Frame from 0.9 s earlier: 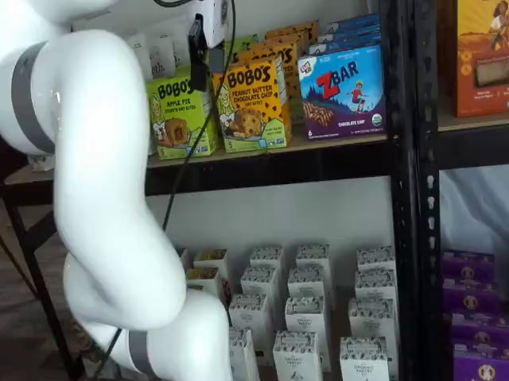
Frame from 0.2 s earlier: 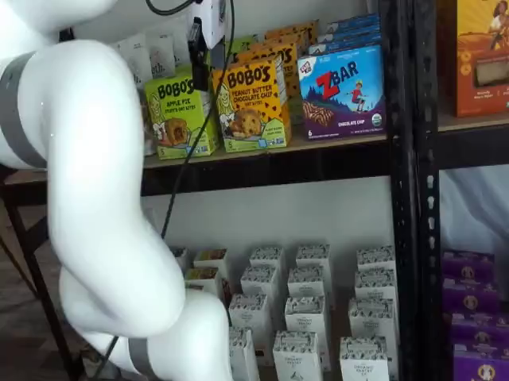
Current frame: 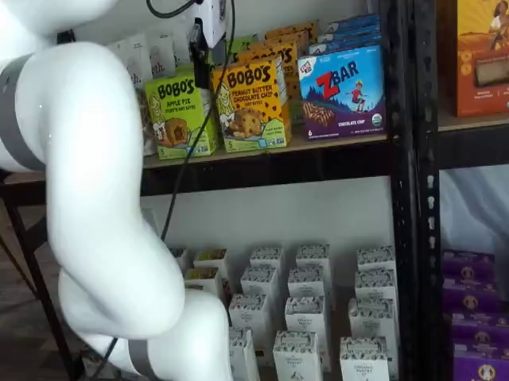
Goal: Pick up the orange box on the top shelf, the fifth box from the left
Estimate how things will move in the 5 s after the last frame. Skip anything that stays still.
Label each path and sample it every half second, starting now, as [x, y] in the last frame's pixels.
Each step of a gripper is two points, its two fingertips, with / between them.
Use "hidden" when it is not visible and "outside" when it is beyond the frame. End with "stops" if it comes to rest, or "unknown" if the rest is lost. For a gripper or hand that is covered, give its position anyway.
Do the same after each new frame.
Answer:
gripper: [205, 85]/[220, 62] [216, 77]/[229, 52] [227, 76]/[239, 52] [236, 77]/[247, 55] [240, 81]/[250, 60] [241, 87]/[251, 67] [241, 91]/[251, 72] [241, 93]/[251, 74] [242, 92]/[250, 79] stops

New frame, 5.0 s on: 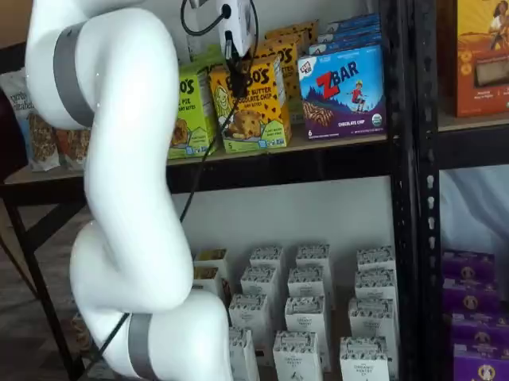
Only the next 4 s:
orange Bobo's peanut butter chocolate chip box: [251, 104] [250, 105] [248, 105] [244, 101] [236, 100] [229, 105] [225, 116] [220, 127] [218, 134]
gripper: [242, 92]/[248, 81] [242, 91]/[247, 82] [242, 91]/[245, 85] [237, 86]/[241, 80] [229, 85]/[233, 79] [221, 89]/[225, 82] [215, 100]/[219, 93] [210, 112]/[215, 104] unknown

